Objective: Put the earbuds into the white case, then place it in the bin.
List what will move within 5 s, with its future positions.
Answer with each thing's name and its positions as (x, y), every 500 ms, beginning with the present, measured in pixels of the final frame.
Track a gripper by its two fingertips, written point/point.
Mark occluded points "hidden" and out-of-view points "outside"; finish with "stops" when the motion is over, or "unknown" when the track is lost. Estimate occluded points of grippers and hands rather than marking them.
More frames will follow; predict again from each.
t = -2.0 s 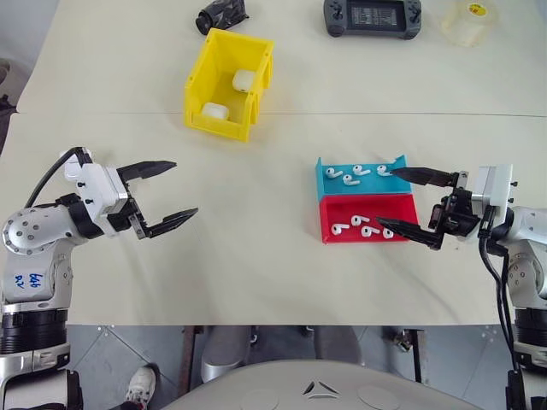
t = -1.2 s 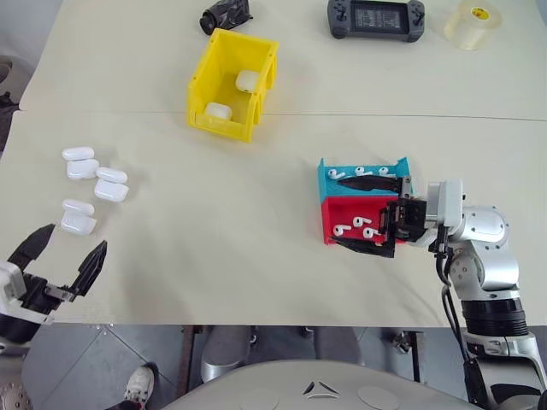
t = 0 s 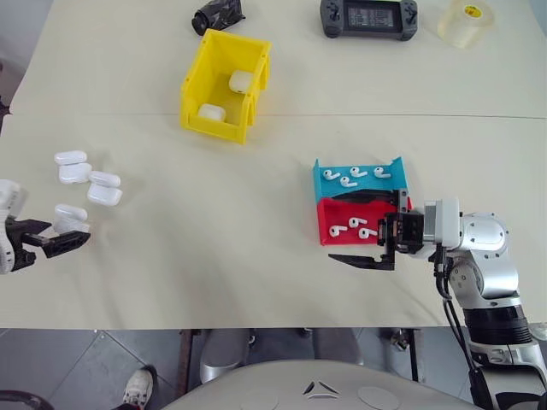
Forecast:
white earbud case: (71, 221) (75, 217) (74, 216) (127, 208) (246, 222) (301, 224) (302, 229) (304, 237) (307, 237) (311, 232) (311, 232)
white earbud: (382, 173) (385, 173) (385, 173) (390, 175) stops
left gripper: (52, 224)/(91, 234) (60, 220)/(100, 231) (62, 221)/(93, 230) (117, 200)/(147, 226) (244, 202)/(259, 247) (302, 199)/(312, 254) (302, 201)/(313, 259) (305, 211)/(313, 269) (309, 211)/(316, 269) (312, 206)/(321, 263) (312, 206)/(321, 263)
right gripper: (331, 197)/(327, 255) (330, 198)/(327, 255) (330, 196)/(326, 253) (336, 191)/(330, 248) (405, 203)/(384, 252) (448, 215)/(419, 261) (411, 209)/(397, 256) (395, 213)/(390, 259) (397, 223)/(396, 246) (392, 227)/(391, 250) (391, 231)/(389, 243)

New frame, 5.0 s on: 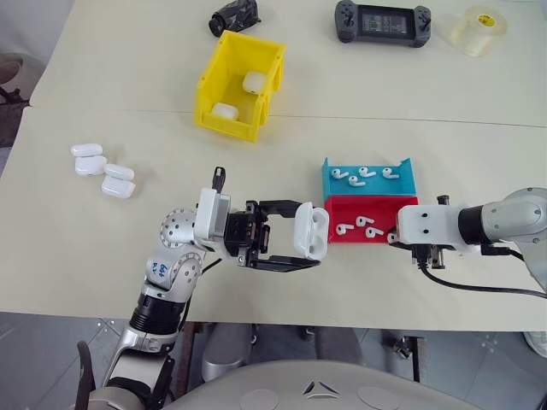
white earbud case: (311, 232) (310, 223) (310, 213) (309, 204) (306, 201) (305, 205) (307, 208) (285, 211) (280, 212) (286, 210) (295, 217)
white earbud: (396, 237) (368, 213) (341, 189) (323, 179) (324, 179) (318, 185) (316, 198) (293, 202) (288, 202) (294, 200) (301, 206)
left gripper: (312, 206)/(321, 263) (311, 199)/(320, 255) (309, 191)/(319, 246) (308, 184)/(319, 237) (306, 181)/(317, 235) (304, 184)/(315, 239) (305, 185)/(316, 241) (284, 190)/(297, 243) (279, 192)/(293, 241) (284, 191)/(300, 239) (292, 197)/(309, 244)
right gripper: (391, 231)/(389, 243) (365, 204)/(359, 218) (340, 176)/(329, 193) (323, 164)/(310, 181) (323, 166)/(312, 182) (318, 167)/(306, 189) (320, 163)/(299, 205) (395, 162)/(360, 209) (482, 213)/(440, 247) (431, 172)/(406, 212) (404, 154)/(395, 193)

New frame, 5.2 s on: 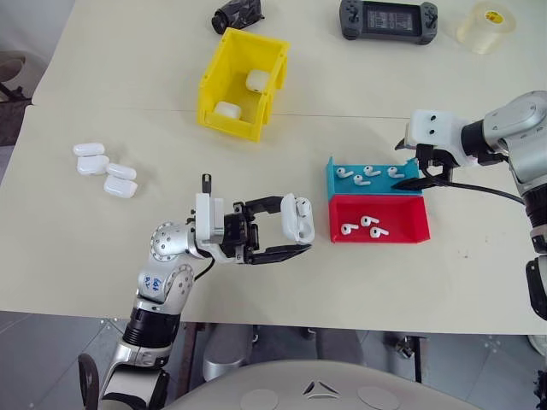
white earbud case: (297, 220) (297, 220) (297, 222) (297, 222) (293, 216) (293, 196) (307, 178) (309, 179) (309, 180) (309, 177) (306, 177)
white earbud: (303, 208) (303, 209) (302, 210) (302, 211) (299, 205) (300, 187) (314, 169) stops
white earbud: (395, 173) (394, 171) (393, 168) (390, 168) (384, 167) (362, 162) (323, 166) (318, 181) (323, 189) (319, 187) (314, 187)
left gripper: (295, 199)/(312, 246) (295, 200)/(311, 247) (294, 200)/(311, 247) (294, 200)/(310, 248) (291, 196)/(307, 243) (291, 179)/(307, 225) (304, 161)/(320, 208) (306, 162)/(322, 209) (306, 163)/(322, 209) (305, 161)/(322, 207) (303, 161)/(315, 205)
right gripper: (395, 149)/(391, 187) (391, 152)/(389, 181) (388, 158)/(388, 176) (386, 162)/(385, 174) (381, 160)/(377, 173) (361, 154)/(354, 169) (324, 158)/(315, 173) (319, 172)/(309, 187) (324, 180)/(314, 195) (324, 179)/(310, 202) (337, 180)/(324, 202)

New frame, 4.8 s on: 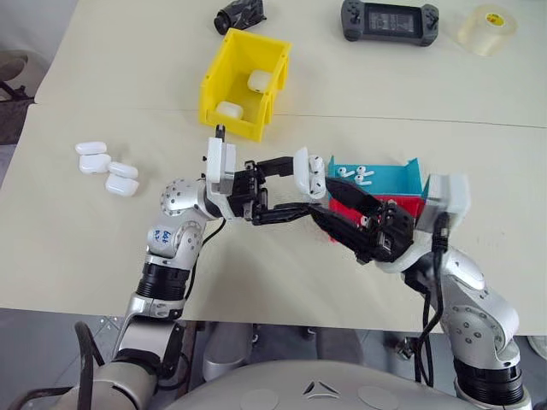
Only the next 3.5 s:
white earbud case: (309, 175) (298, 181) (308, 199) (298, 193) (239, 117) (231, 88) (247, 102) (246, 102)
white earbud: (316, 165) (307, 172) hidden hidden hidden hidden hidden hidden
white earbud: (317, 185) (307, 190) hidden hidden hidden hidden hidden hidden
left gripper: (305, 159)/(321, 206) (299, 166)/(303, 204) (309, 184)/(311, 220) (298, 177)/(302, 214) (231, 114)/(255, 132) (217, 77)/(248, 92) (217, 100)/(248, 127) (203, 141)/(226, 179)
right gripper: (325, 179)/(308, 207) (362, 183)/(356, 194) (292, 190)/(289, 196) (346, 199)/(344, 203) (399, 184)/(374, 211) (412, 175)/(373, 210) (406, 173)/(369, 209) (411, 168)/(377, 208)

